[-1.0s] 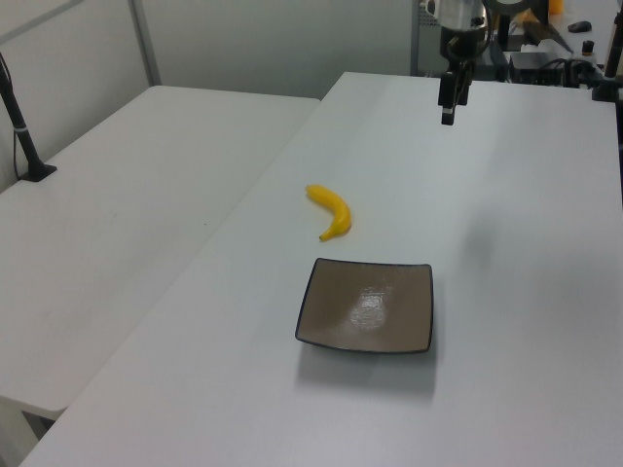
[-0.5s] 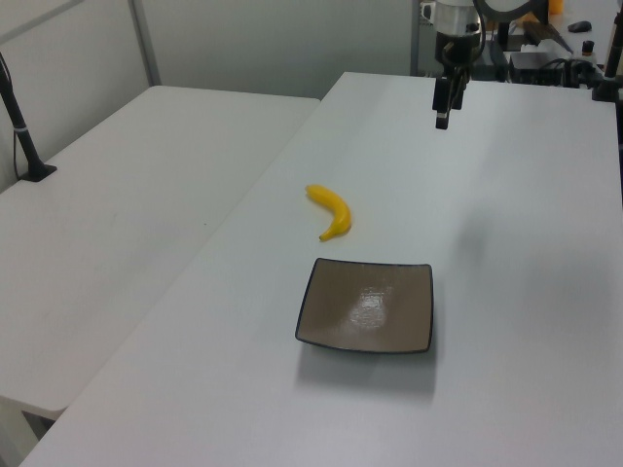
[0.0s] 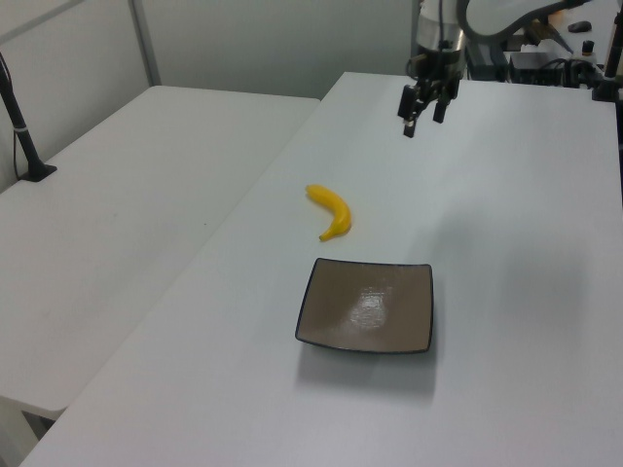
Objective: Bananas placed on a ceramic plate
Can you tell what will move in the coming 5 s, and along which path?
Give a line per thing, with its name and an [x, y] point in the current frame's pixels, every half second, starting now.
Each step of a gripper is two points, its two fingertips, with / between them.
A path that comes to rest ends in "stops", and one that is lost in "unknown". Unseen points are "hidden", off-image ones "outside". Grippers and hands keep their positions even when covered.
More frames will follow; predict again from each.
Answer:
yellow banana: [335, 209] [335, 209] [335, 209] [335, 209] [331, 209] [327, 200] [338, 184] [361, 182] [371, 208] [370, 267] [370, 295]
gripper: [435, 124]/[407, 137] [393, 151]/[356, 155] [367, 179]/[328, 180] [355, 207]/[318, 209] [344, 215]/[323, 216] [338, 210]/[325, 210] [351, 188]/[338, 190] [373, 183]/[360, 187] [381, 210]/[368, 215] [384, 237]/[368, 244] [398, 231]/[359, 250]

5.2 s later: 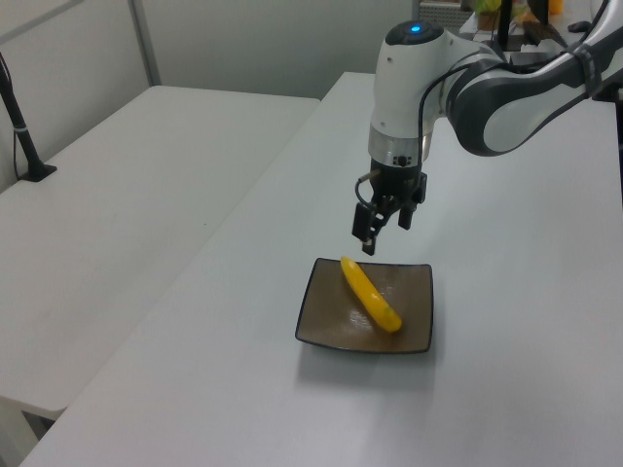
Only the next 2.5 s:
gripper: [402, 228]/[369, 252] [418, 182]/[407, 214] [443, 129]/[432, 151] [467, 95]/[457, 115] [470, 97]/[459, 116] [469, 100]/[459, 120]

